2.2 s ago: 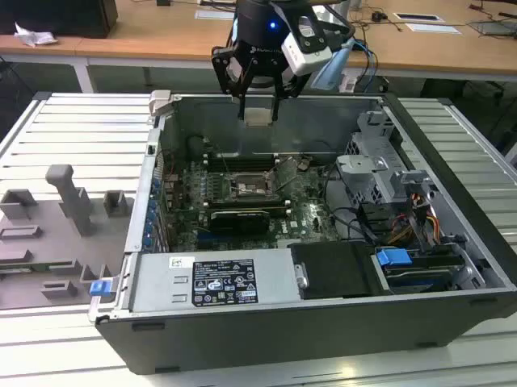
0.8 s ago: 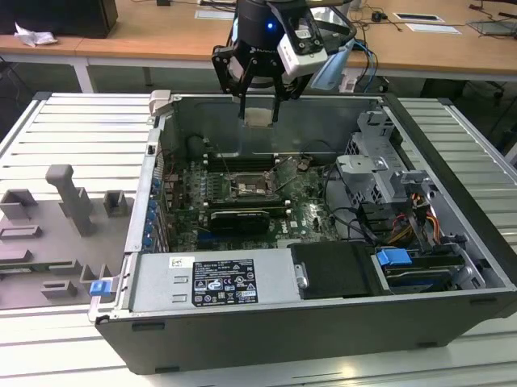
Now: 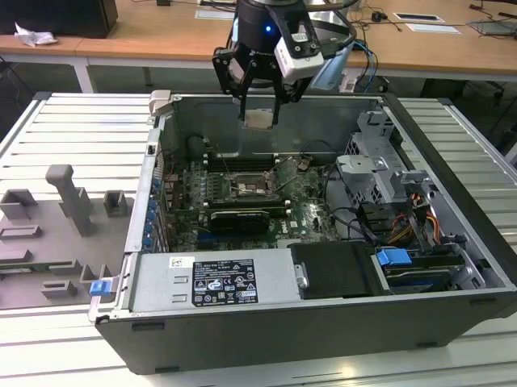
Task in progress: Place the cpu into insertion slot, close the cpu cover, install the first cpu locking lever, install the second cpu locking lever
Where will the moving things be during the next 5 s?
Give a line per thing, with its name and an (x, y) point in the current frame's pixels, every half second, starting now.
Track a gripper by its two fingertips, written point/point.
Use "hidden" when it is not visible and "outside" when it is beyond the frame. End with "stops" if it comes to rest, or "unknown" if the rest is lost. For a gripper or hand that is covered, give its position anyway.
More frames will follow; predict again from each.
gripper: (272, 125)/(245, 122) (273, 127)/(246, 123) (273, 128)/(246, 124) (274, 130)/(247, 124) (274, 131)/(248, 124) (274, 132)/(249, 124) (275, 133)/(250, 124) (275, 135)/(251, 125) stops

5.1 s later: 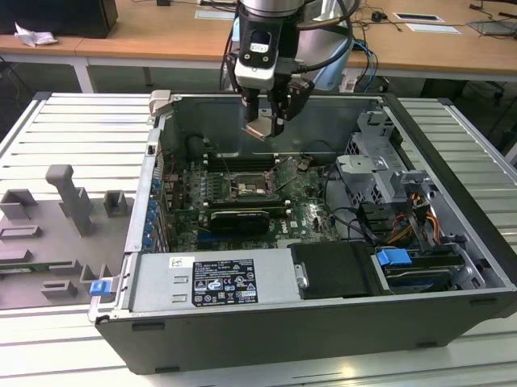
square silver CPU: (262, 127) (262, 128) (262, 128) (262, 129) (263, 129) (263, 130) (263, 131) (263, 133) (263, 135) (263, 138) (263, 142)
gripper: (275, 138)/(254, 126) (275, 139)/(255, 126) (274, 140)/(256, 126) (274, 141)/(257, 127) (274, 142)/(258, 127) (273, 143)/(259, 128) (273, 144)/(260, 129) (272, 146)/(261, 129) (272, 147)/(262, 131) (270, 152)/(263, 135) (269, 155)/(264, 138)

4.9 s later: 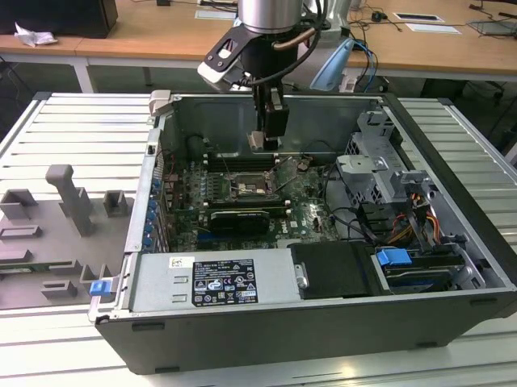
square silver CPU: (263, 141) (263, 144) (263, 147) (263, 150) (262, 156) (261, 159) (259, 163) (256, 167) (252, 172) (251, 175) (250, 178)
gripper: (269, 154)/(264, 137) (268, 157)/(265, 140) (268, 161)/(265, 144) (268, 164)/(264, 146) (267, 168)/(264, 150) (266, 173)/(263, 156) (266, 176)/(262, 159) (258, 183)/(255, 166) (255, 185)/(252, 169) (254, 187)/(251, 171) (253, 190)/(251, 174)

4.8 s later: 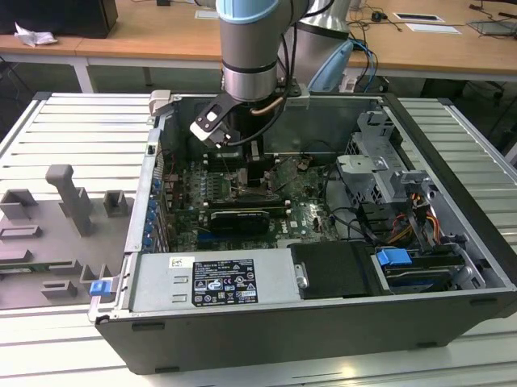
gripper: (254, 189)/(251, 173) (253, 193)/(251, 176) (253, 194)/(251, 177) (253, 195)/(251, 179) (253, 196)/(252, 180) (253, 197)/(252, 181) (253, 197)/(251, 180) (254, 196)/(251, 177) (253, 193)/(252, 180) (253, 188)/(252, 184) (253, 185)/(253, 185)

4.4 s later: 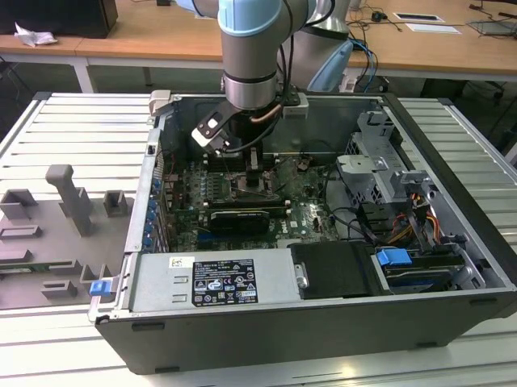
gripper: (253, 188)/(252, 184) (253, 185)/(253, 185) (253, 185)/(253, 185) (254, 185)/(254, 185) (255, 183)/(255, 182) (255, 177)/(255, 177) (256, 167)/(256, 167) (257, 158)/(257, 158) (257, 157)/(257, 157) (264, 158)/(264, 157) (270, 158)/(270, 158)

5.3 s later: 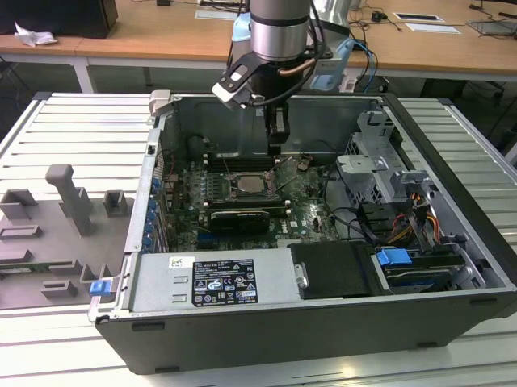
gripper: (273, 158)/(272, 158) (279, 158)/(279, 158) (285, 158)/(285, 158) (294, 160)/(294, 160) (302, 163)/(302, 163) (305, 166)/(305, 165) (305, 169)/(305, 169) (300, 170)/(300, 170) (298, 170)/(297, 170) (295, 170)/(295, 170) (292, 170)/(292, 170)

